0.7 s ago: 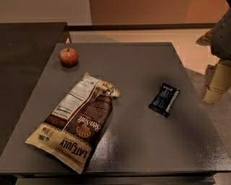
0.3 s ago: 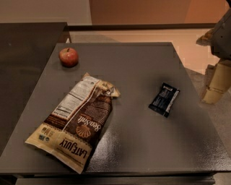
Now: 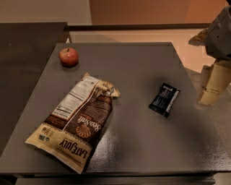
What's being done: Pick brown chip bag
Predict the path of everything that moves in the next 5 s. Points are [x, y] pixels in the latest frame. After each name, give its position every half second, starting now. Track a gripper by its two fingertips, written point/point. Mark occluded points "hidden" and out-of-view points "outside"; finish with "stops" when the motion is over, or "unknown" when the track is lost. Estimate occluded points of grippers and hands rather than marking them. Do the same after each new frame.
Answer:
robot gripper: [189, 42]/[199, 105] [159, 48]/[179, 114] [128, 58]/[160, 125] [96, 70]/[141, 137] [65, 82]/[122, 149] [55, 86]/[113, 145] [45, 90]/[104, 140] [42, 90]/[100, 134] [51, 84]/[106, 125] [59, 81]/[111, 118] [68, 87]/[109, 115]

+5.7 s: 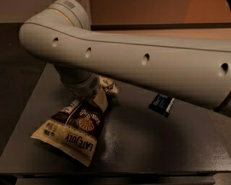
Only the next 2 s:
brown chip bag: [79, 116] [79, 104] [76, 89] [72, 74] [69, 59]
robot gripper: [83, 99]/[102, 111] [84, 89]/[98, 97] [83, 75]/[95, 83] [81, 59]/[94, 67] [79, 43]/[92, 52]

